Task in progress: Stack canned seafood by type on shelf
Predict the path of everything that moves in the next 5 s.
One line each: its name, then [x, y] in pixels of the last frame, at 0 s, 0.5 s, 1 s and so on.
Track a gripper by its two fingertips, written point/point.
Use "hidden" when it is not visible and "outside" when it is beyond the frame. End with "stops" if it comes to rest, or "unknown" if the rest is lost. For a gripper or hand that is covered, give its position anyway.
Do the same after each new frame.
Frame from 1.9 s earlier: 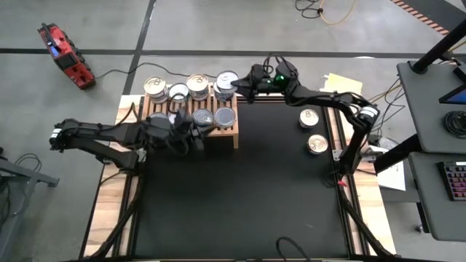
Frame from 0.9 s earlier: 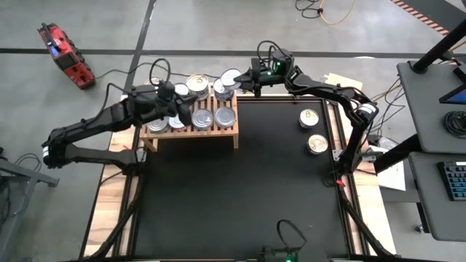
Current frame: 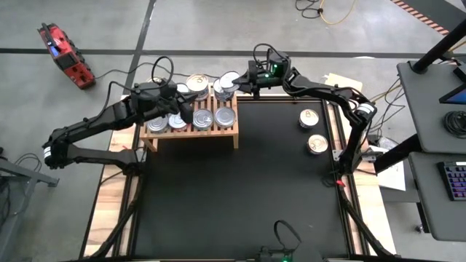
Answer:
left gripper: [199, 93]/[198, 96] [199, 93]/[198, 96] [201, 92]/[200, 95] [206, 93]/[205, 96] [210, 94]/[209, 97] stops
right gripper: [232, 82]/[233, 89] [231, 82]/[232, 90] [230, 82]/[231, 89] [229, 81]/[231, 89] [228, 79]/[229, 89] [226, 78]/[228, 89] [224, 81]/[226, 92] [223, 82]/[226, 93] [220, 82]/[223, 92] [220, 83]/[223, 91] [230, 87]/[232, 93]

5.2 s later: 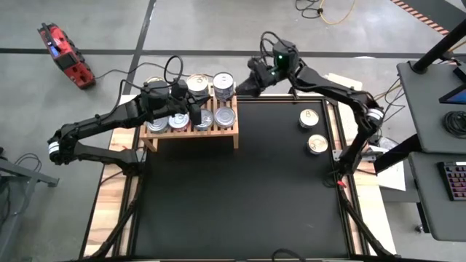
gold can with blue and pink label: [309, 119] [309, 119] [309, 119] [309, 119] [306, 122] [289, 141] [266, 168] [258, 178] stops
left gripper: [211, 95]/[210, 98] [211, 95]/[210, 98] [210, 93]/[209, 96] [208, 91]/[207, 94] [207, 90]/[206, 93] [207, 90]/[206, 93] [209, 95]/[209, 98] [218, 119]/[217, 122] [231, 161]/[229, 165] [241, 181]/[239, 185] [247, 186]/[244, 192]
right gripper: [235, 89]/[236, 93] [273, 106]/[275, 110] [291, 109]/[294, 116] [299, 114]/[302, 122] [301, 120]/[305, 128] [283, 139]/[290, 147] [264, 160]/[274, 168] [271, 155]/[281, 164] [274, 157]/[288, 168] [274, 164]/[286, 175] [268, 168]/[278, 180]

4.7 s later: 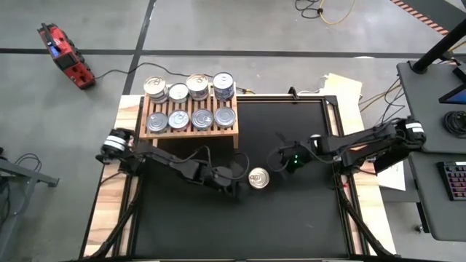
left gripper: [245, 186]/[243, 191] [248, 186]/[245, 193] [248, 182]/[245, 190] [248, 179]/[245, 187] [250, 179]/[247, 187] [252, 179]/[249, 187] [253, 179]/[250, 188] [258, 179]/[254, 189] [258, 181]/[252, 196] [262, 178]/[255, 193] [266, 173]/[259, 189]
right gripper: [274, 167]/[285, 178] [265, 169]/[275, 180] [259, 171]/[268, 183] [255, 172]/[262, 185] [257, 172]/[264, 185] [258, 172]/[265, 185] [261, 172]/[265, 187] stops

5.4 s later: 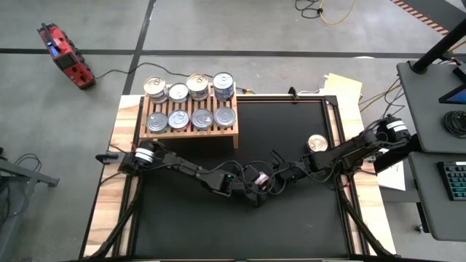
gold can with blue and pink label: [260, 180] [237, 156] [215, 131] [192, 106] [172, 83] [163, 75] [161, 66] [163, 61] [175, 72] [193, 90] [211, 105]
left gripper: [264, 173]/[257, 188] [241, 149]/[236, 162] [219, 124]/[216, 136] [197, 100]/[195, 110] [176, 79]/[174, 88] [166, 72]/[164, 80] [163, 63]/[161, 71] [164, 59]/[162, 69] [175, 70]/[173, 81] [193, 87]/[191, 98] [211, 102]/[208, 113]
right gripper: [261, 173]/[265, 189] [262, 168]/[266, 180] [263, 163]/[266, 171] [264, 158]/[267, 162] [263, 148]/[265, 151] [255, 135]/[257, 138] [251, 127]/[252, 130] [250, 121]/[251, 124] [248, 114]/[249, 119] [247, 107]/[248, 117] [245, 103]/[246, 116]

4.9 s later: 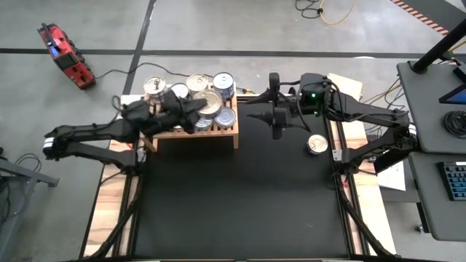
gold can with blue and pink label: [208, 104] [223, 111] [236, 115] [240, 108] [244, 101] [246, 103] [248, 107] [249, 110] stops
left gripper: [208, 101]/[205, 111] [222, 108]/[219, 119] [234, 112]/[231, 124] [233, 108]/[230, 116] [232, 105]/[230, 109] [237, 103]/[235, 110] [242, 102]/[241, 114] [244, 100]/[244, 116] [236, 96]/[235, 115] [242, 100]/[241, 119] [250, 103]/[248, 121]
right gripper: [245, 103]/[246, 115] [241, 107]/[244, 121] [238, 109]/[243, 125] [242, 102]/[246, 118] [245, 95]/[249, 111] [246, 96]/[249, 112] [246, 99]/[248, 115] [246, 101]/[247, 117] stops

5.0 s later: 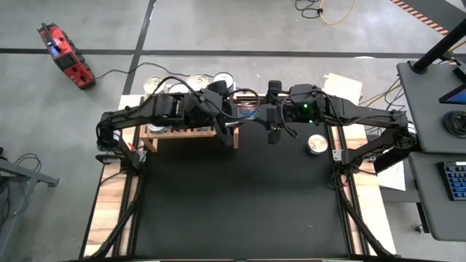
gold can with blue and pink label: [248, 111] [249, 110] [237, 105] [221, 100] [184, 93] [179, 94] [159, 90] [161, 95] [165, 92] [165, 92] [169, 92]
left gripper: [250, 103]/[248, 121] [251, 103]/[250, 119] [240, 98]/[239, 114] [223, 93]/[223, 108] [187, 86]/[188, 101] [181, 87]/[183, 102] [161, 83]/[164, 98] [163, 87]/[165, 103] [166, 85]/[168, 100] [167, 85]/[169, 100] [170, 85]/[173, 100]
right gripper: [245, 103]/[246, 119] [245, 101]/[246, 120] [247, 100]/[247, 120] [248, 99]/[248, 119] [249, 98]/[248, 116] [249, 98]/[249, 114] [249, 96]/[248, 114] [251, 92]/[250, 109] [252, 91]/[250, 108] stops

